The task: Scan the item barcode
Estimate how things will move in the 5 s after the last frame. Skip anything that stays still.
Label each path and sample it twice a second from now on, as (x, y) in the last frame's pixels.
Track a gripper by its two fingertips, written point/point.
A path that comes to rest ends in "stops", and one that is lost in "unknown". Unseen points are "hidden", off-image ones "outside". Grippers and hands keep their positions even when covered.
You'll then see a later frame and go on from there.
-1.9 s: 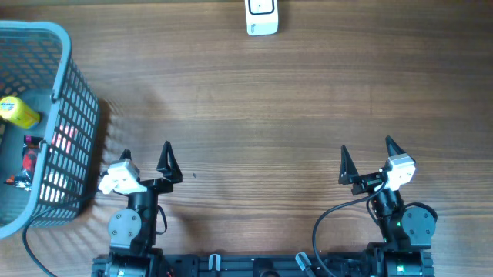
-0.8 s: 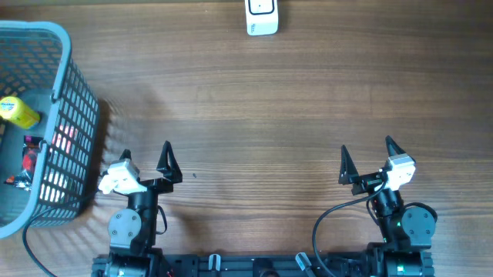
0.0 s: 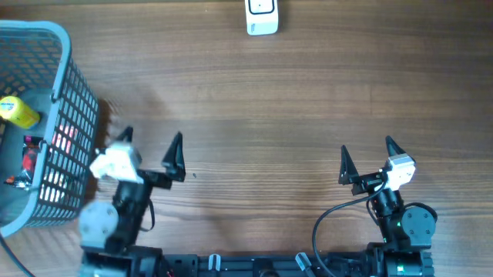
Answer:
yellow bottle: (19, 112) (19, 112) (19, 112) (19, 112) (19, 112) (19, 115) (18, 119) (17, 118) hidden (69, 53) (176, 58)
robot's left gripper: (133, 127)/(176, 132) (86, 68)/(137, 53) outside outside (4, 133)/(15, 96) (10, 133)/(20, 104) (14, 130)/(21, 112) outside/(3, 104) outside (61, 56)/(71, 39) (165, 61)/(183, 51)

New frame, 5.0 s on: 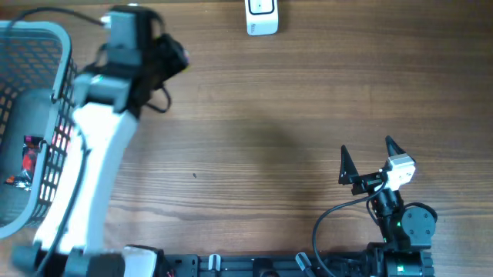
yellow bottle: (176, 58) (233, 103) stops
robot's left gripper: (165, 61)/(183, 51) (223, 102)/(238, 98) (218, 110)/(246, 97) (210, 91)/(247, 76) (14, 69)/(54, 24) outside outside/(22, 110) (4, 140)/(44, 128) (6, 157)/(42, 143) outside/(23, 138) (19, 156)/(57, 153)

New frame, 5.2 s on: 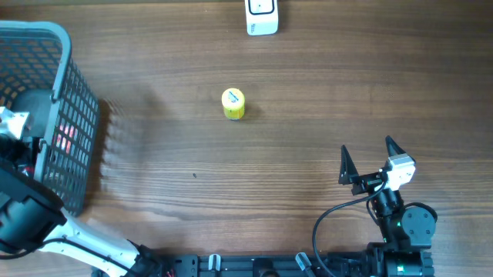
black and red packet: (26, 163) (26, 163) (26, 163) (28, 155) (34, 138) (30, 122) (12, 82) (21, 53) (73, 40) (125, 33) (172, 61)
robot's left gripper: (13, 162)/(52, 159) (9, 168)/(39, 167) (24, 167)/(40, 166) (29, 159)/(29, 159) (38, 147)/(38, 147) (39, 133)/(39, 133) (3, 85)/(3, 85) outside (39, 39)/(39, 39) (129, 38)/(129, 38) (162, 73)/(163, 73)

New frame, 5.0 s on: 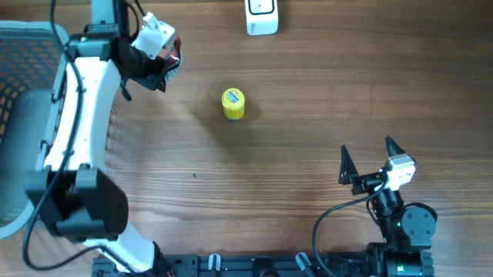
black and red packet: (171, 60) (189, 88) (197, 117) (194, 123) stops
small red and white pack: hidden (67, 138) (67, 138) (67, 138) hidden (67, 138) (67, 138) (67, 139) (68, 140) (67, 140) (84, 132)
robot's left gripper: (162, 71)/(162, 71) (192, 99)/(192, 99) (191, 122)/(197, 123) (169, 112)/(205, 114) (85, 53)/(143, 58) outside (48, 134)/(64, 100) (55, 153)/(71, 119) (51, 155)/(68, 122) (61, 153)/(70, 133) (50, 144)/(58, 127)

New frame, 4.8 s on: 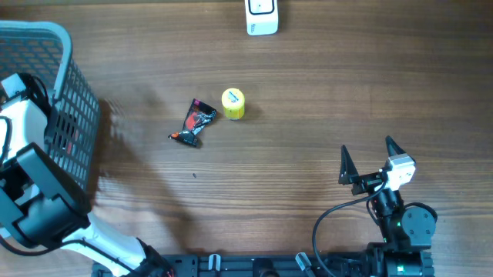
small red and white pack: (67, 139) (118, 117) (169, 95) (185, 108) (167, 95) hidden (163, 99) stops
robot's left gripper: (62, 151)/(69, 135) outside (147, 74)/(165, 62) (176, 112)/(193, 103) (152, 104)/(173, 90) (147, 103)/(178, 86) outside/(30, 46) outside (6, 188)/(16, 145) (32, 194)/(47, 157) (51, 205)/(63, 169)

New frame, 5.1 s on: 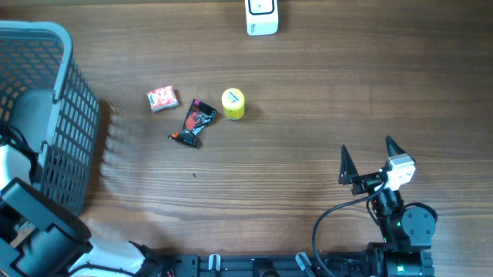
silver tin can: (54, 187) (54, 187) (54, 187) (54, 187) (54, 187) (54, 187) (54, 187) (56, 188) (60, 187) (65, 183) (65, 182)
robot's left gripper: (51, 204)/(63, 168) (47, 202)/(58, 165) (43, 202)/(55, 164) (44, 207)/(56, 168) (52, 205)/(60, 178) (51, 201)/(58, 180) (45, 196)/(51, 176) (36, 201)/(46, 167) (46, 192)/(55, 157) (60, 181)/(67, 144) (54, 182)/(63, 143)

